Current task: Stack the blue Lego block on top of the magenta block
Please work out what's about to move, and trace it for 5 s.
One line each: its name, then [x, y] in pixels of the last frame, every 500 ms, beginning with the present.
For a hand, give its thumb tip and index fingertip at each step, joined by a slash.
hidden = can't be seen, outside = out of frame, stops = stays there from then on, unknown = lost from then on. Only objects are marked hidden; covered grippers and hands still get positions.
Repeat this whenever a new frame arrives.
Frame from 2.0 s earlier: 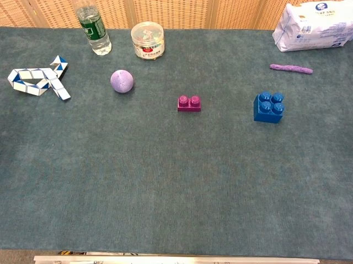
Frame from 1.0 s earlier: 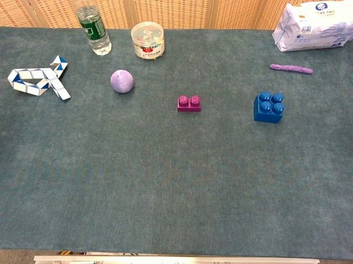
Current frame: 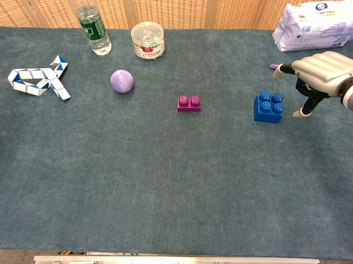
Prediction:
blue Lego block: [269, 108] [269, 108] [266, 112] [264, 113] [264, 113] [260, 110] [243, 94] [218, 86] [205, 87] [202, 86] [195, 87]
white robot hand: [294, 114]/[274, 78] [290, 120]/[272, 87] [277, 128]/[260, 96] [278, 123]/[263, 94] [273, 120]/[260, 98] [268, 119]/[256, 95] [251, 103]/[240, 78] [224, 95]/[217, 69] [210, 96]/[204, 70] [204, 95]/[201, 69] [196, 95]/[194, 70]

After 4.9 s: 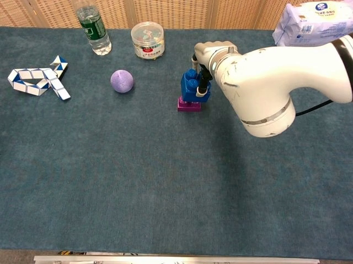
blue Lego block: [196, 86] [190, 88] [193, 89] [192, 91] [194, 93] [196, 93] [197, 95] [199, 95] stops
magenta Lego block: [189, 104] [189, 104] [189, 104] [190, 105] [192, 107] [194, 107] [197, 107] stops
white robot hand: [197, 95]/[195, 69] [191, 97]/[189, 73] [194, 97]/[191, 73] [193, 99]/[191, 75] [195, 101]/[192, 76] [196, 101]/[194, 76] [198, 103]/[196, 78] [200, 103]/[197, 79] [200, 104]/[196, 80] stops

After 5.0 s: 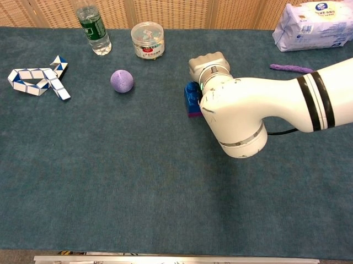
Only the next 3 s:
blue Lego block: [198, 97] [188, 94] stops
magenta Lego block: [199, 109] [190, 107] stops
white robot hand: [200, 105]/[194, 81] [196, 105]/[188, 76] [199, 92]/[190, 57] [227, 75]/[221, 47] [279, 75]/[274, 44] [318, 87]/[311, 52] [351, 97]/[342, 57]

